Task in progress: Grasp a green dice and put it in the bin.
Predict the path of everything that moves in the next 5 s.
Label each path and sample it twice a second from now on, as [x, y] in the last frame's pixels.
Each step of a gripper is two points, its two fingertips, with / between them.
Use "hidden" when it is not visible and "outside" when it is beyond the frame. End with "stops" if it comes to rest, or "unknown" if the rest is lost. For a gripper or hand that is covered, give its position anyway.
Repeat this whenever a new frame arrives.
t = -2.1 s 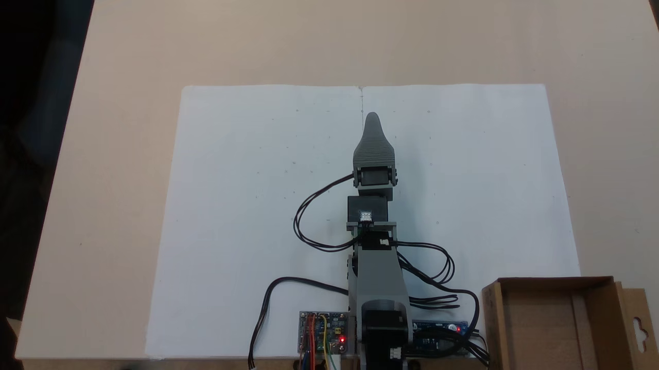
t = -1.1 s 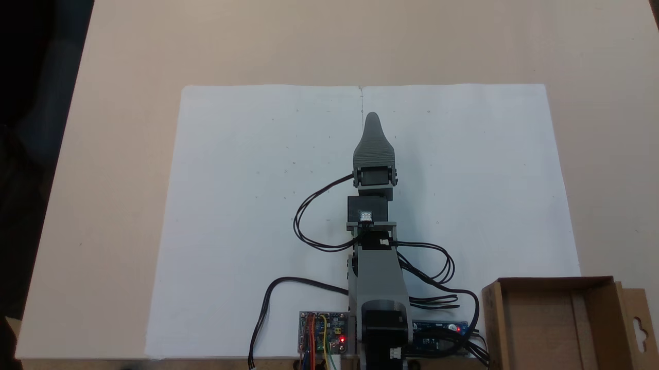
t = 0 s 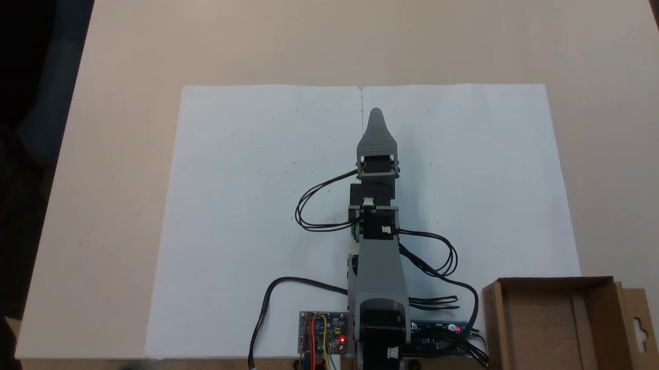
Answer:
grey robot gripper: [376, 108]/[376, 115] [375, 124]/[375, 132] [375, 140]/[375, 149] [371, 159]/[372, 174] [366, 185]/[367, 212] [365, 209]/[367, 246] [364, 220]/[367, 262] [364, 222]/[366, 264] [364, 216]/[366, 257] [364, 213]/[366, 253] [364, 211]/[366, 249]

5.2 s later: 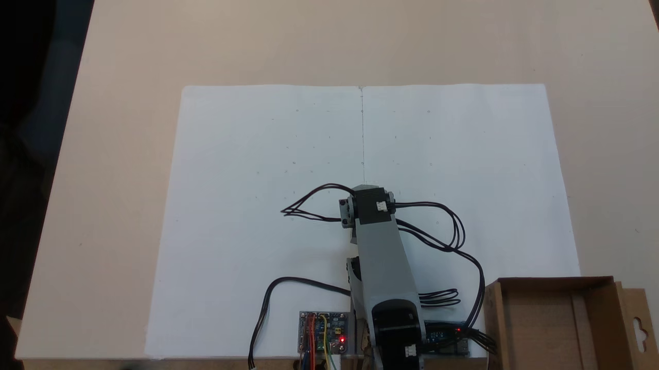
green dice: hidden hidden hidden hidden hidden hidden hidden [562, 320] [563, 328] [564, 333] [564, 333]
grey robot gripper: [364, 210]/[366, 248] [364, 211]/[366, 249] [364, 213]/[366, 246] [364, 217]/[366, 243] [384, 161]/[381, 188] [542, 84]/[519, 107] [598, 229]/[566, 233] [595, 308]/[561, 303] [601, 275]/[552, 279] [587, 165]/[547, 182] [513, 117]/[495, 136]

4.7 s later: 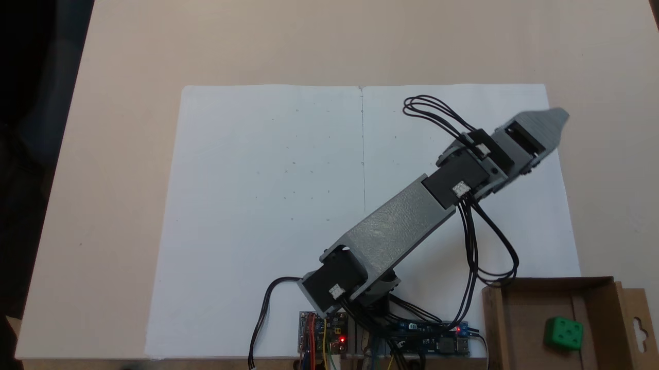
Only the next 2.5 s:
grey robot gripper: [566, 112]/[542, 134] [478, 121]/[464, 138] [389, 130]/[387, 142] [372, 127]/[372, 137] [373, 121]/[373, 129] [374, 115]/[374, 122]

